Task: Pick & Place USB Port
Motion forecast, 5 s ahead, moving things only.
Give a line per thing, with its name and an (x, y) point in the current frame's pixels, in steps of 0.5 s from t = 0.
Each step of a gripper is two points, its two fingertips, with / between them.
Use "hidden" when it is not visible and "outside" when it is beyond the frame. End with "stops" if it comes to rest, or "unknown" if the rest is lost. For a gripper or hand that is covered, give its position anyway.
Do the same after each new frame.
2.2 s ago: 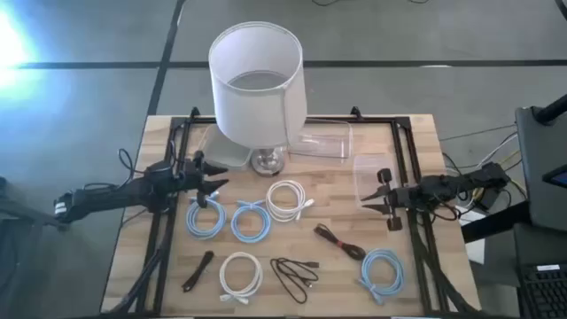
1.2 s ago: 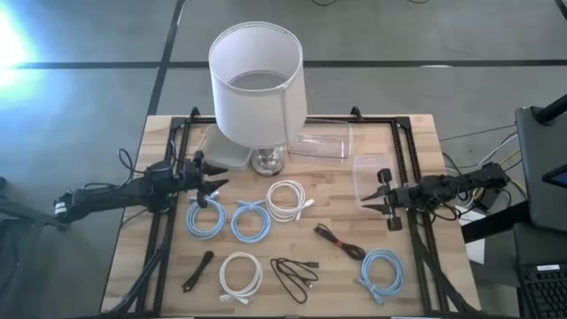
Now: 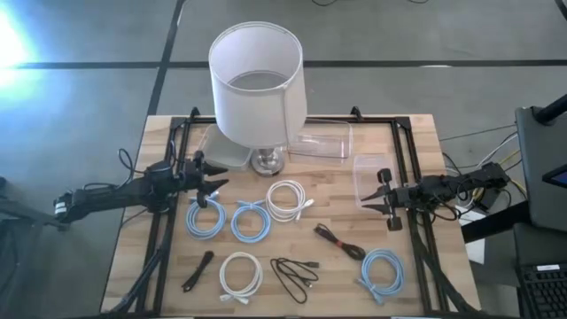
coiled white cable: (287, 200) (287, 200) (287, 200) (287, 200) (287, 200) (287, 200) (287, 200) (287, 200) (285, 199) (284, 198) (253, 184)
robot's left gripper: (229, 172)/(230, 180) (229, 172)/(230, 181) (229, 172)/(230, 181) (229, 172)/(230, 180) (228, 170)/(229, 178) (231, 174)/(232, 182) (250, 187)/(249, 196) (277, 205)/(276, 214) (286, 206)/(285, 215) (283, 209)/(283, 209) (262, 206)/(262, 206)
robot's right gripper: (362, 206)/(361, 202) (362, 206)/(361, 201) (362, 206)/(361, 202) (362, 206)/(361, 201) (362, 203)/(361, 200) (369, 171)/(370, 168) (357, 181)/(358, 173) (353, 183)/(355, 174) (355, 180)/(358, 170) (357, 177)/(361, 166) (350, 182)/(353, 172)

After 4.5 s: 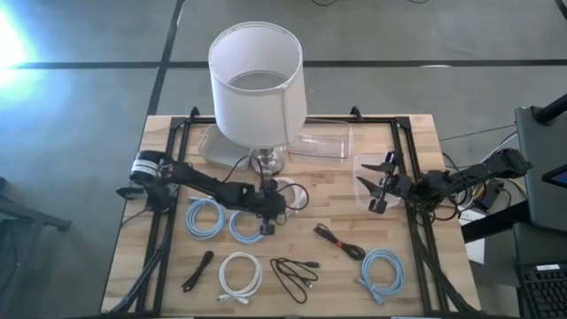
coiled white cable: (284, 198) (253, 184) (227, 170) (225, 154) (224, 142) (226, 144) (228, 147) stops
robot's left gripper: (283, 209)/(283, 209) (262, 206)/(262, 206) (235, 177)/(235, 178) (219, 153)/(220, 153) (234, 146)/(234, 147) (235, 142)/(237, 144) (234, 145)/(239, 151) (238, 175)/(242, 181) (234, 230)/(237, 237) (229, 252)/(231, 258) (235, 257)/(236, 262)
robot's right gripper: (357, 177)/(361, 166) (350, 182)/(353, 172) (338, 196)/(340, 186) (318, 207)/(320, 199) (300, 212)/(303, 204) (301, 212)/(303, 205) (301, 214)/(303, 206) stops

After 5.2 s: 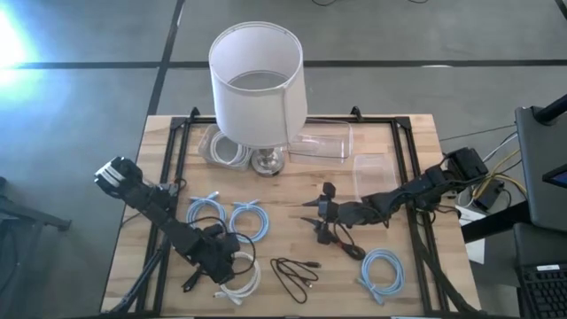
coiled white cable: (238, 276) (237, 275) (233, 243) (232, 198) (230, 152) stops
robot's left gripper: (232, 255)/(233, 259) (235, 252)/(236, 254) (229, 218)/(230, 220) (221, 173)/(222, 174) (210, 142)/(211, 143) (209, 131)/(211, 132) (203, 130)/(204, 130) (215, 132)/(216, 133) (224, 131)/(225, 133) stops

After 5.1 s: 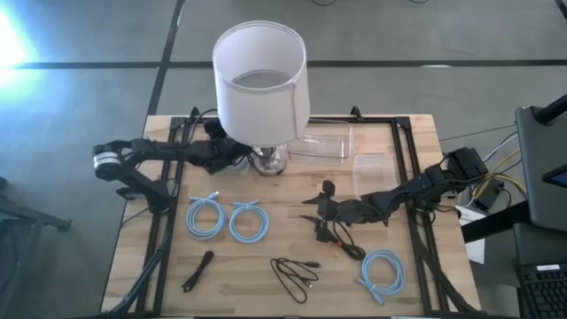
coiled blue cable: (249, 222) (249, 222) (249, 222) (249, 222) (249, 222) (249, 222) (251, 221) (275, 209) (306, 175) (321, 146) (325, 135)
robot's left gripper: (220, 128)/(222, 132) (226, 133)/(227, 137) (237, 154)/(238, 158) (243, 189)/(245, 193) (247, 227)/(247, 232) (243, 233)/(243, 239) stops
robot's right gripper: (300, 215)/(301, 203) (299, 215)/(301, 203) (299, 216)/(301, 204) (298, 219)/(299, 208) (268, 244)/(267, 232) (257, 242)/(255, 231) (257, 238)/(256, 230) (269, 229)/(269, 228) (298, 192)/(298, 192) (315, 157)/(315, 157) (308, 142)/(308, 142)

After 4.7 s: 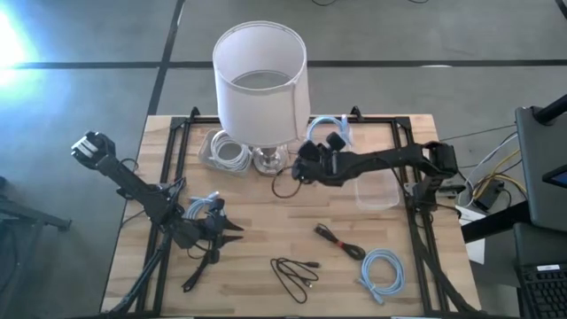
coiled blue cable: (327, 135) (324, 136) (320, 139) (316, 142) stops
coiled blue cable: (206, 217) (206, 217) (206, 217) (206, 217) (206, 217) (206, 217) (208, 216) (211, 213) (213, 208) (224, 206) (245, 207)
robot's left gripper: (243, 230)/(243, 236) (243, 230)/(243, 236) (243, 230)/(243, 236) (243, 230)/(243, 236) (231, 220)/(233, 225) (221, 219)/(223, 223) (223, 221)/(226, 224) (225, 224)/(227, 227) (223, 217)/(228, 226) (228, 219)/(228, 219) (246, 229)/(246, 229)
robot's right gripper: (311, 146)/(312, 146) (306, 141)/(307, 141) (308, 144)/(311, 142) (297, 146)/(304, 140) (287, 161)/(293, 153) (284, 167)/(290, 159) (284, 167)/(290, 159) (284, 167)/(290, 159) (284, 167)/(290, 159) (276, 201)/(277, 192) (270, 231)/(266, 221)

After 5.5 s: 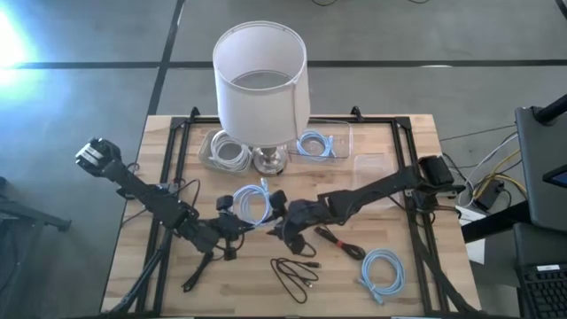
coiled blue cable: (252, 204) (253, 205) (255, 209) (260, 214) (275, 202) (299, 165) (319, 134) stops
robot's right gripper: (266, 230)/(262, 221) (263, 228)/(260, 220) (264, 225)/(261, 217) (265, 222)/(264, 220) (277, 202)/(277, 202) (309, 165)/(309, 165) (322, 131)/(322, 131) (316, 133)/(316, 133) (311, 140)/(314, 135) (312, 143)/(316, 136) (315, 138)/(316, 136)

